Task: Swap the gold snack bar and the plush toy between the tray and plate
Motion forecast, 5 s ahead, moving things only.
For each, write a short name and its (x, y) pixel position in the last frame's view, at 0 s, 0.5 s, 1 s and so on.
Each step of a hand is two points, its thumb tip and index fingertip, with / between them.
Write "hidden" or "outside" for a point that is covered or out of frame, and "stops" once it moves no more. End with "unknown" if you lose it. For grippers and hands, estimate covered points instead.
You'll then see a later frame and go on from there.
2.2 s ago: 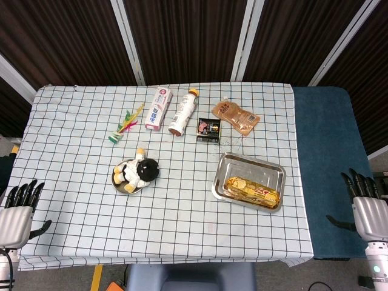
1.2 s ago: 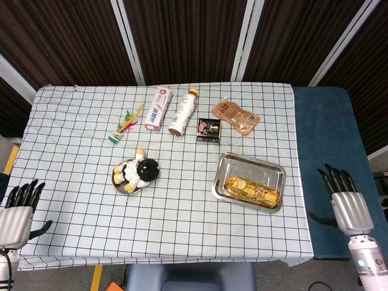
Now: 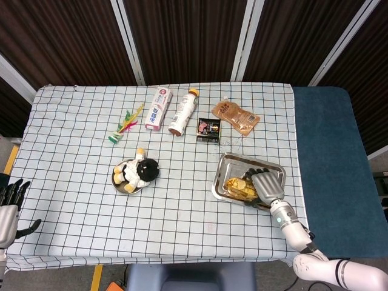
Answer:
gold snack bar: (251, 192) (250, 186) (219, 173) (189, 162) (183, 162) (183, 158) stops
left hand: (40, 220)/(30, 182) (40, 220)/(29, 181) (40, 220)/(29, 181) (40, 220)/(30, 181) (40, 220)/(30, 181) (45, 220)/(37, 182) (61, 218)/(57, 180) (89, 209)/(90, 172) (118, 198)/(121, 163) (128, 191)/(131, 156) (130, 185)/(135, 156)
right hand: (244, 202)/(244, 175) (243, 194)/(245, 169) (213, 180)/(215, 155) (186, 171)/(183, 142) (190, 173)/(182, 136) (232, 182)/(228, 142) (301, 200)/(309, 158) (327, 204)/(349, 162) (326, 206)/(350, 163) stops

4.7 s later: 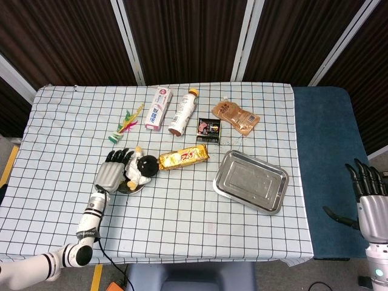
black and white plush toy: (136, 169) (136, 170) (144, 173) (178, 200) (183, 192) stops
left hand: (130, 187)/(133, 152) (130, 184)/(137, 161) (139, 186)/(143, 163) (170, 211)/(177, 189) (175, 208)/(186, 180) (159, 214)/(170, 178) (163, 191)/(173, 158) (183, 181)/(195, 149) (192, 178)/(204, 147) (186, 169)/(195, 140) (181, 167)/(187, 144)
right hand: (323, 207)/(346, 164) (324, 206)/(348, 163) (324, 206)/(349, 163) (327, 210)/(353, 167) (329, 210)/(356, 167) (327, 210)/(353, 167) (324, 212)/(349, 169) (320, 216)/(341, 172) (321, 216)/(342, 172) (321, 216)/(342, 172) (319, 218)/(338, 173)

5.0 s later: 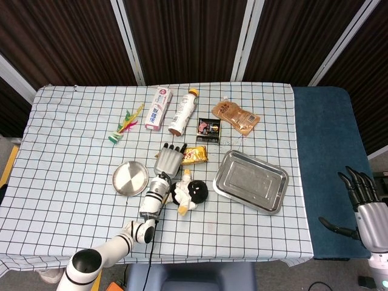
gold snack bar: (182, 157) (181, 156) (155, 165) (139, 175) (136, 177) stops
left hand: (181, 167)/(187, 144) (177, 168)/(182, 145) (150, 178)/(153, 155) (133, 189)/(135, 165) (131, 189)/(135, 162) (119, 186)/(125, 156) (67, 202)/(65, 172) (52, 209)/(46, 177) (43, 208)/(35, 177) (36, 207)/(28, 176) (33, 208)/(24, 176)
right hand: (319, 218)/(338, 173) (318, 218)/(336, 173) (317, 218)/(335, 173) (316, 217)/(335, 172) (316, 216)/(335, 172) (316, 217)/(333, 173) (311, 218)/(323, 173) (281, 219)/(283, 174) (230, 218)/(218, 177) (202, 217)/(186, 180) (192, 212)/(181, 179)

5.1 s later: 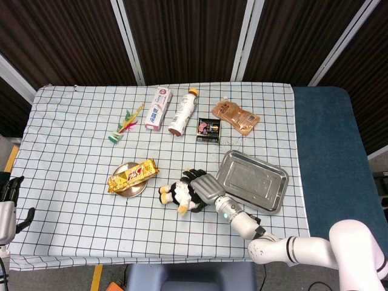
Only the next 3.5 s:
black and white plush toy: (185, 193) (187, 192) (210, 184) (239, 180) (253, 182) stops
left hand: (33, 208)/(24, 176) (34, 208)/(25, 177) (36, 209)/(27, 178) (38, 210)/(32, 180) (41, 210)/(35, 181) stops
right hand: (191, 210)/(181, 179) (192, 206)/(185, 178) (215, 198)/(210, 169) (243, 193)/(241, 164) (260, 199)/(255, 162) (266, 199)/(262, 153) (289, 196)/(294, 151) (317, 203)/(334, 161)

